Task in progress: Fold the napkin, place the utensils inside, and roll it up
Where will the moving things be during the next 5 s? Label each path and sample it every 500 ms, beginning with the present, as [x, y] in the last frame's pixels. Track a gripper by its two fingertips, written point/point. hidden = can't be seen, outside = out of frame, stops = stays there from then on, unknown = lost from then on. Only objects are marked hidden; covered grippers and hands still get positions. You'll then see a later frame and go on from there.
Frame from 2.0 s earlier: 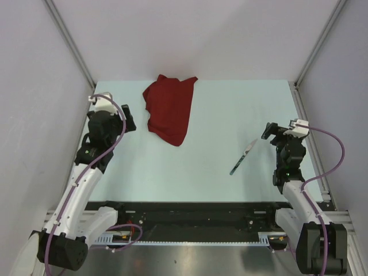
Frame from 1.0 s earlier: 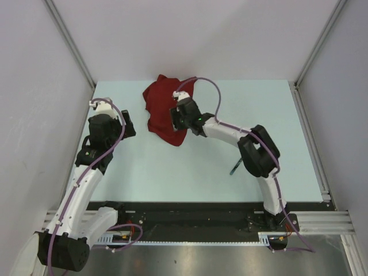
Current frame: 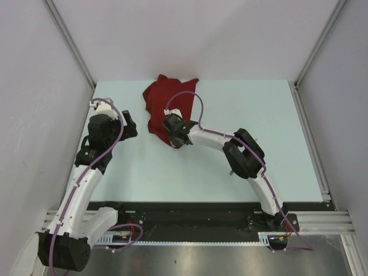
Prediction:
dark red napkin: [170, 109] [171, 109] [172, 110] [173, 110] [175, 111] [176, 111] [176, 112] [175, 115] [177, 120] stops
robot's left gripper: [113, 128]/[133, 124] [118, 132]/[137, 126] [143, 134]/[154, 129] [155, 129]/[155, 129] [157, 116]/[161, 114] [156, 130]/[162, 127] [157, 128]/[157, 128] [155, 151]/[159, 150] [136, 158]/[151, 151] [140, 147]/[152, 141] [140, 139]/[152, 132]
robot's right gripper: [176, 144]/[184, 141] [181, 144]/[181, 144] [190, 148]/[190, 148] [191, 148]/[191, 148] [196, 149]/[196, 149] [197, 150]/[197, 150] [197, 150]/[197, 150] [200, 151]/[200, 151] [209, 156]/[213, 155] [209, 161]/[219, 159] [210, 161]/[215, 161]

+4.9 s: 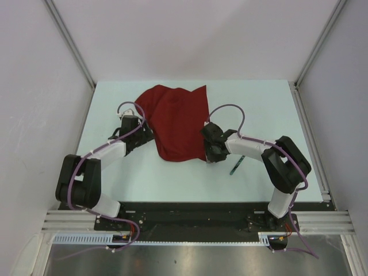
dark red napkin: [177, 122] [178, 122] [183, 120] [185, 119] [183, 116] [179, 121] [172, 132] [171, 133] [171, 133] [171, 133] [175, 135]
robot's left gripper: [140, 142]/[152, 135] [149, 123]/[157, 119] [163, 109]/[163, 109] [177, 110]/[190, 112] [146, 124]/[159, 120] [147, 123]/[160, 118] [125, 139]/[141, 130] [125, 161]/[140, 152] [125, 169]/[141, 159] [127, 170]/[143, 161] [139, 151]/[150, 146]
robot's right gripper: [209, 162]/[215, 161] [212, 160]/[212, 160] [217, 159]/[217, 159] [219, 159]/[219, 159] [217, 158]/[217, 158] [212, 160]/[212, 160] [161, 185]/[161, 185] [189, 140]/[201, 137] [212, 124]/[222, 123] [216, 122]/[218, 122] [223, 128]/[223, 128]

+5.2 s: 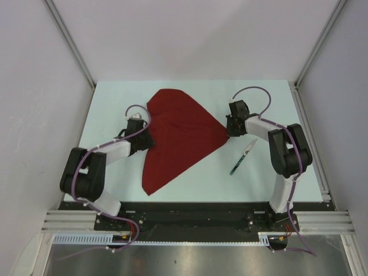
dark red napkin: [177, 136] [190, 135] [190, 135] [190, 135] [190, 134] [189, 121] [172, 114] [176, 126] [186, 141] [187, 138] [187, 138]
robot's left gripper: [152, 144]/[154, 143] [158, 126]/[171, 123] [136, 167]/[148, 162] [139, 172]/[146, 169] [145, 168]/[145, 168] [135, 123]/[135, 123] [76, 83]/[76, 83] [94, 84]/[94, 84] [128, 100]/[140, 93] [127, 112]/[141, 103] [162, 125]/[179, 124]
robot's right gripper: [230, 135]/[230, 135] [242, 147]/[242, 147] [242, 150]/[242, 150] [241, 151]/[241, 151] [240, 151]/[240, 151] [244, 117]/[244, 117] [271, 77]/[271, 77] [253, 67]/[253, 67] [219, 85]/[230, 87] [218, 94]/[234, 97] [237, 150]/[252, 155]

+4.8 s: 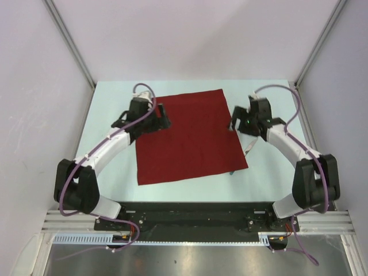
dark red napkin: [187, 138] [187, 138] [187, 138] [187, 138] [182, 135] [174, 131] [170, 127] [167, 124] stops
robot's left gripper: [153, 127]/[169, 123] [157, 117]/[174, 117] [149, 119]/[166, 118] [146, 119]/[164, 117] [140, 115]/[158, 114] [130, 114]/[147, 110] [128, 113]/[144, 109] [127, 115]/[143, 110] [125, 117]/[140, 111] [134, 108]/[142, 104] [140, 103]/[146, 101]
robot's right gripper: [228, 127]/[243, 132] [246, 159]/[253, 162] [244, 164]/[250, 167] [246, 166]/[246, 166] [228, 135]/[228, 135] [178, 121]/[178, 121] [158, 112]/[158, 112] [148, 100]/[148, 100] [154, 101]/[163, 103] [190, 89]/[201, 87] [205, 118]/[218, 117]

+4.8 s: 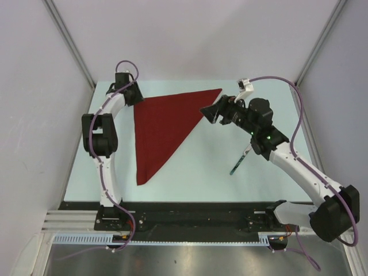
robot's left gripper: [138, 102]/[144, 100] [138, 106]/[144, 104] [139, 106]/[145, 104] [137, 107]/[141, 104] [138, 107]/[141, 105] [140, 107]/[143, 105] [145, 107]/[145, 107] [144, 106]/[144, 106] [139, 102]/[139, 102] [134, 97]/[134, 97] [135, 99]/[136, 98]
robot's right gripper: [201, 109]/[213, 107] [208, 122]/[221, 122] [209, 123]/[222, 123] [210, 124]/[223, 124] [210, 124]/[223, 124] [210, 123]/[223, 124] [211, 124]/[224, 125] [212, 125]/[225, 126] stops

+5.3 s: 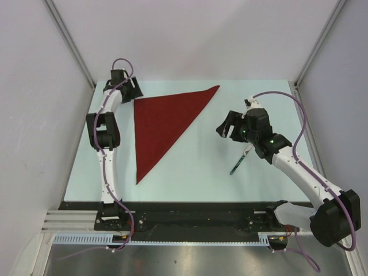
knife with green patterned handle: [244, 156] [244, 156] [244, 156] [241, 156] [217, 147] [192, 132] [177, 124] stops
robot's left gripper: [131, 100]/[142, 95] [133, 85]/[147, 80] [129, 92]/[146, 87] [132, 102]/[149, 99] [133, 101]/[150, 97] [129, 101]/[145, 96] [128, 101]/[144, 96] [128, 101]/[143, 95] stops
robot's right gripper: [218, 129]/[232, 132] [238, 153]/[247, 157] [237, 162]/[244, 165] [236, 159]/[239, 161] [219, 155]/[219, 155] [178, 131]/[178, 131] [173, 129]/[173, 129] [175, 131]/[175, 131] [168, 124]/[175, 130] [206, 101]/[214, 107] [216, 95]/[221, 100]

